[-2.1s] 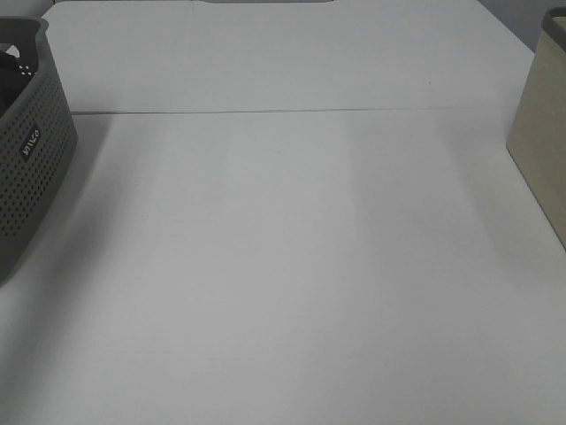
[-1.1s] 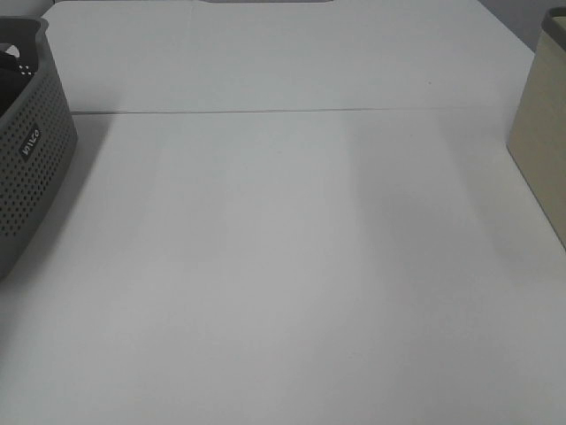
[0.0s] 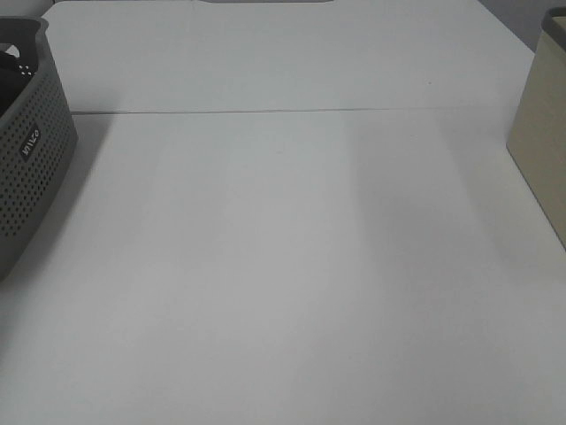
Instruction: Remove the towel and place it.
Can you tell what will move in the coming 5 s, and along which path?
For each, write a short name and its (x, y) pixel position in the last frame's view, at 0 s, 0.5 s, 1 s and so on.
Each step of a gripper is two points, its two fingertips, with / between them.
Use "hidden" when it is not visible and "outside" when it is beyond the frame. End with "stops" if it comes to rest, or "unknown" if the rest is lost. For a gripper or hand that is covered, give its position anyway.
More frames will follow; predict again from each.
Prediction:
dark grey towel: (9, 81) (9, 81) (9, 81) (10, 78) (11, 68) (29, 77) (60, 86) (98, 87) (121, 89) stops
right gripper: outside outside outside outside outside outside outside (396, 101)/(437, 77) (295, 84)/(329, 62) (206, 126)/(249, 96) (187, 143)/(219, 121)

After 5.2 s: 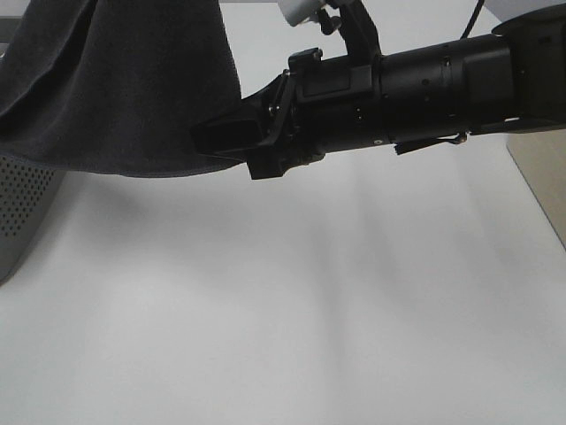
dark grey towel: (122, 91) (122, 92) (139, 85) (159, 73) (178, 45) (169, 65) (298, 81) (285, 80) (262, 81) (252, 79) (258, 73)
right gripper: (193, 139)/(212, 126) (199, 140)/(206, 134) (242, 131)/(244, 124) (279, 124)/(278, 115) outside outside outside outside outside outside outside

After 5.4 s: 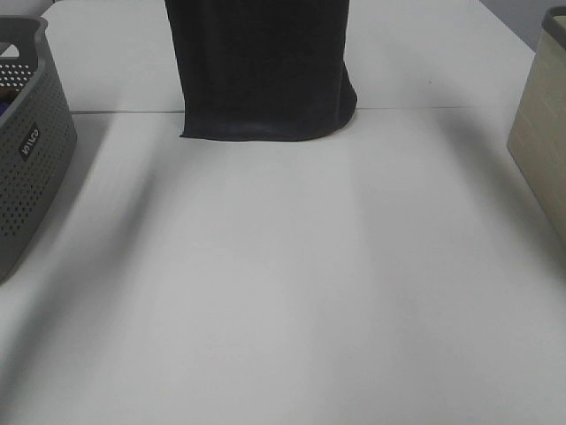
dark grey towel: (262, 69) (252, 69) (242, 69) (257, 75) (276, 81) (266, 71) (264, 72) (253, 81) (262, 123) (271, 240) (277, 312)
left gripper: outside outside outside outside outside outside outside outside outside (21, 253)/(34, 237) (24, 358)/(39, 341)
right gripper: outside outside outside outside outside outside outside outside outside (476, 252)/(486, 271) (485, 353)/(497, 372)

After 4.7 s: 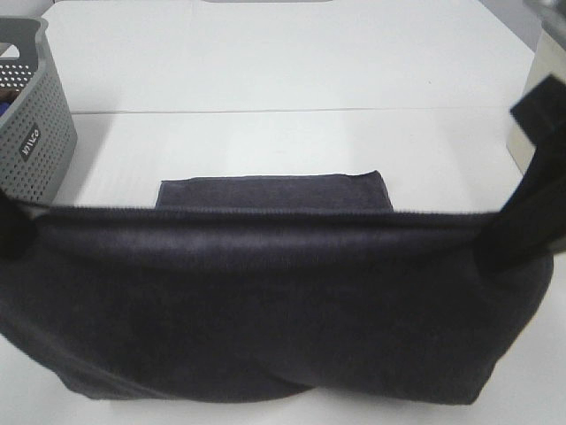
dark grey towel: (272, 292) (279, 320) (279, 310) stops
left gripper: (21, 253)/(34, 237) (27, 402)/(43, 385) (62, 423)/(74, 423) (80, 423)/(91, 423) (119, 423)/(133, 423) (119, 423)/(195, 423) (177, 319)/(242, 346) (132, 182)/(190, 183) (124, 173)/(185, 173) (121, 174)/(184, 173) (138, 185)/(196, 181)
right gripper: (476, 252)/(486, 271) (488, 396)/(500, 413) (482, 423)/(493, 423) (484, 423)/(495, 423) (492, 423)/(504, 423) (462, 423)/(529, 423) (424, 307)/(483, 298) (410, 173)/(462, 169) (402, 160)/(454, 162) (394, 157)/(446, 164) (381, 168)/(427, 178)

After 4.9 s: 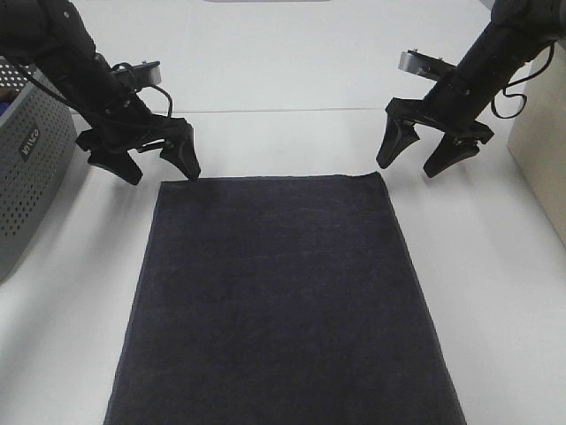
dark grey towel: (281, 312) (281, 312) (281, 312) (281, 312) (281, 312) (283, 311) (284, 288) (281, 268) (274, 257) (269, 252) (268, 262)
left gripper: (136, 183)/(195, 180) (147, 197)/(203, 188) (152, 198)/(209, 187) (177, 195)/(234, 184) (183, 195)/(228, 189) (198, 194)/(211, 190) (207, 135)/(213, 130) (206, 84)/(215, 77) (204, 56)/(214, 51) (204, 50)/(214, 45) (205, 77)/(216, 73)
right gripper: (382, 167)/(429, 176) (375, 174)/(418, 192) (371, 174)/(412, 193) (339, 183)/(380, 192) (359, 187)/(374, 191) (364, 188)/(370, 190) (362, 135)/(367, 136) (362, 88)/(367, 90) (361, 62)/(366, 64) (361, 52)/(366, 54) (357, 74)/(363, 76)

